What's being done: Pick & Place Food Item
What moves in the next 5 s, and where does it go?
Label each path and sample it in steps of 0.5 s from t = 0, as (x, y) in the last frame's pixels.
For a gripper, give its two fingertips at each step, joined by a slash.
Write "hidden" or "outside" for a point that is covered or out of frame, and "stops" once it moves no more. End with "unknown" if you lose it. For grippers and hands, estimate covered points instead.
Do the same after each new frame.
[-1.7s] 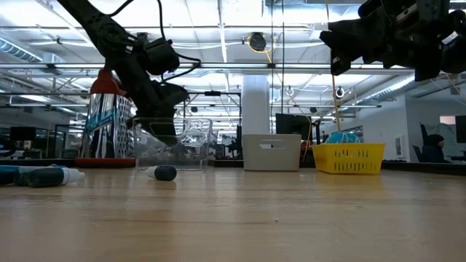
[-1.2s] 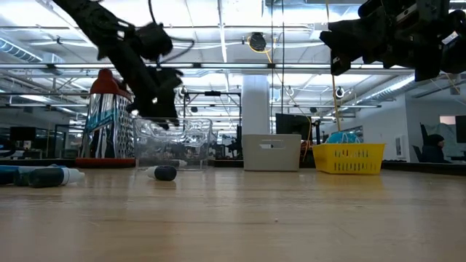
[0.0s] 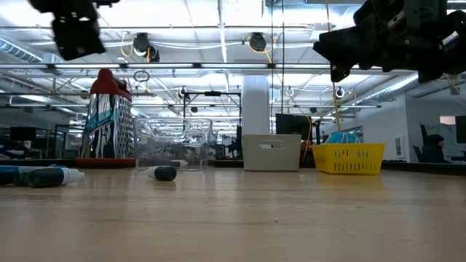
dark marker: hidden hidden hidden hidden hidden hidden hidden hidden (183, 27) (182, 68) (180, 111)
robot's left gripper: (105, 51)/(97, 20) outside outside outside/(5, 182) outside outside outside (78, 112)/(83, 108) (186, 25)/(188, 21) (182, 76)/(185, 74) (188, 120)/(192, 119)

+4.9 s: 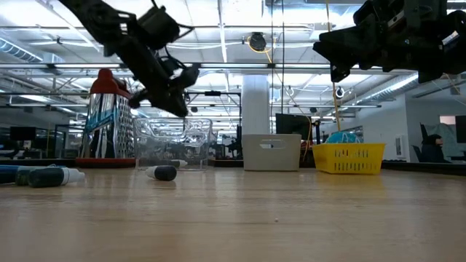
dark marker: (180, 109) (181, 119) (183, 130) (182, 151) (182, 164) stops
blue marker: (26, 174) (26, 174) (26, 174) (26, 174) (26, 174) (26, 174) (26, 174) (26, 174) (26, 174) (35, 172) (114, 129)
robot's left gripper: (184, 114)/(188, 113) (188, 133)/(192, 132) (188, 134)/(193, 132) (186, 133)/(197, 130) (194, 65)/(200, 51) (99, 64)/(99, 42) (27, 128)/(24, 118) (1, 180)/outside outside (19, 180)/(17, 182) (114, 137)/(117, 138)

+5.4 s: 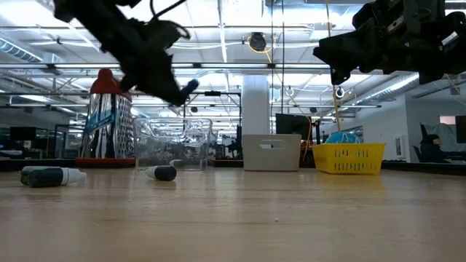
blue marker: (177, 95) (200, 76) (187, 93) (185, 102) (183, 108) (181, 110) (183, 127) (187, 156) (188, 162) stops
robot's left gripper: (182, 103)/(184, 102) (209, 78)/(212, 76) (190, 105)/(193, 104) (187, 109)/(190, 108) (187, 119)/(190, 118) (187, 120)/(190, 119) (182, 124)/(189, 122) (187, 112)/(195, 107) (172, 74)/(170, 60) (59, 146)/(46, 132) (44, 182)/(31, 181)

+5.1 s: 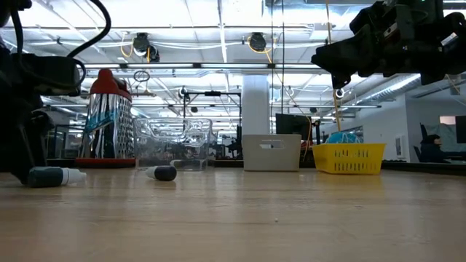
green-capped white marker: (49, 175) (53, 175) (57, 174) (74, 167) (129, 132) (159, 114) (180, 101) (195, 92) (187, 99) (181, 106) (179, 114)
robot's left gripper: (45, 184)/(31, 184) (59, 179)/(48, 179) (61, 177)/(56, 177) (72, 173)/(70, 172) (140, 130)/(142, 129) (183, 108)/(185, 107) (205, 85)/(207, 82) (201, 94)/(204, 92) (194, 102)/(197, 100) (184, 107)/(188, 105) (179, 113)/(183, 112)

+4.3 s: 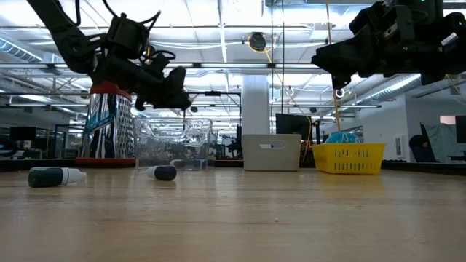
green-capped white marker: (182, 103) (180, 111) (178, 119) (177, 124) (177, 124) (177, 136) (177, 155) stops
robot's left gripper: (188, 105)/(192, 103) (179, 112)/(183, 111) (186, 123)/(189, 122) (188, 126)/(193, 124) (189, 126)/(193, 124) (188, 126)/(193, 124) (188, 122)/(196, 119) (193, 66)/(198, 60) (170, 7)/outside (89, 87)/(73, 57) (60, 146)/(56, 128)

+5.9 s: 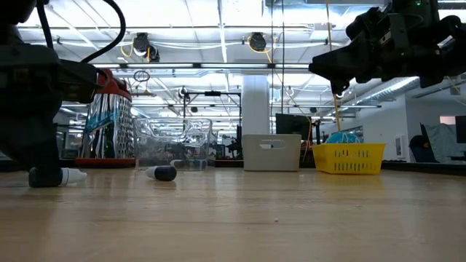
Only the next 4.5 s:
dark-green-capped white marker: (58, 177) (62, 175) (65, 174) (71, 171) (123, 118) (174, 67) (202, 50) (214, 60) (213, 73) (180, 76)
robot's left gripper: (40, 193)/(41, 189) (48, 190)/(39, 194) (60, 186)/(48, 192) (58, 187)/(52, 190) (104, 155)/(101, 153) (191, 44)/(189, 38) (210, 47)/(208, 42) (220, 63)/(220, 59) (225, 79)/(226, 76) (186, 81)/(187, 78)

